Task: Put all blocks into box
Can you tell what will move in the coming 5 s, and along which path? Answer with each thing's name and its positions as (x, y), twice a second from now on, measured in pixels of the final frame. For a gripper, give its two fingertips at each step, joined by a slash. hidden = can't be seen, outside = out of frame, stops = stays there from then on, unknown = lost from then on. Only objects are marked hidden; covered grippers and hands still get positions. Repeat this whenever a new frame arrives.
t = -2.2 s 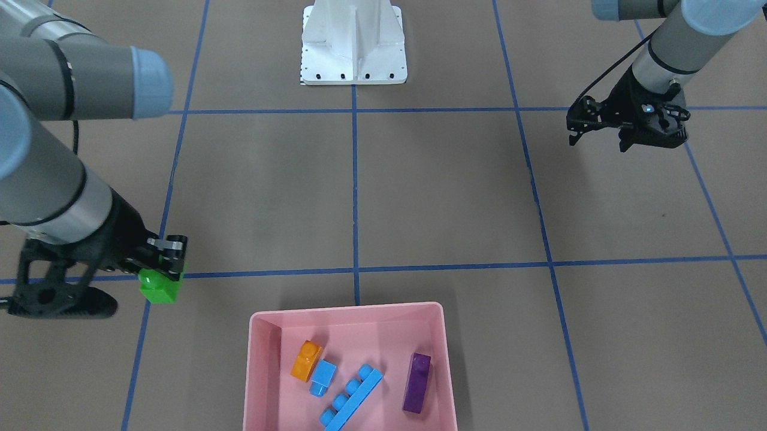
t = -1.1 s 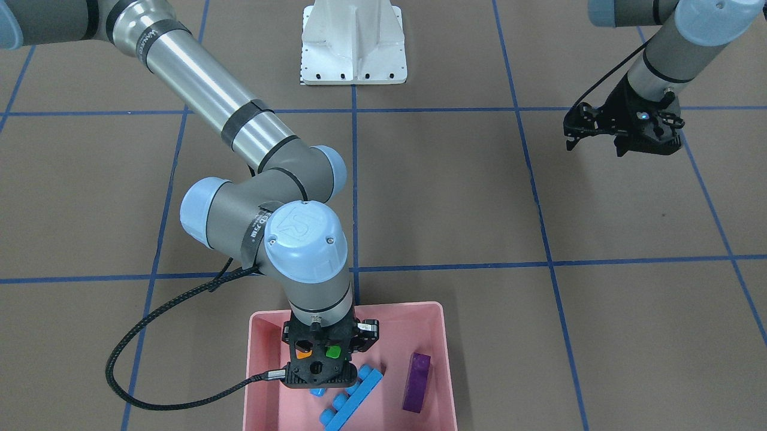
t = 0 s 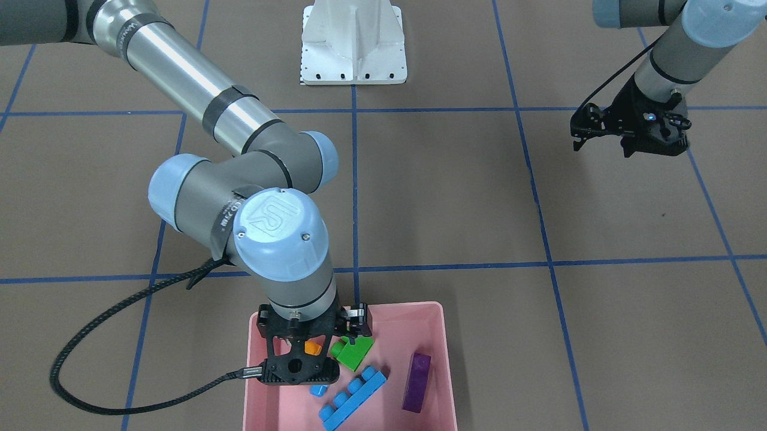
robot's left gripper: (625, 154)/(578, 148) (697, 152)/(647, 143) outside/(759, 137) outside outside stops
robot's right gripper: (349, 340)/(293, 341) (246, 313)/(188, 318) (100, 272)/(40, 283) outside outside outside outside outside stops

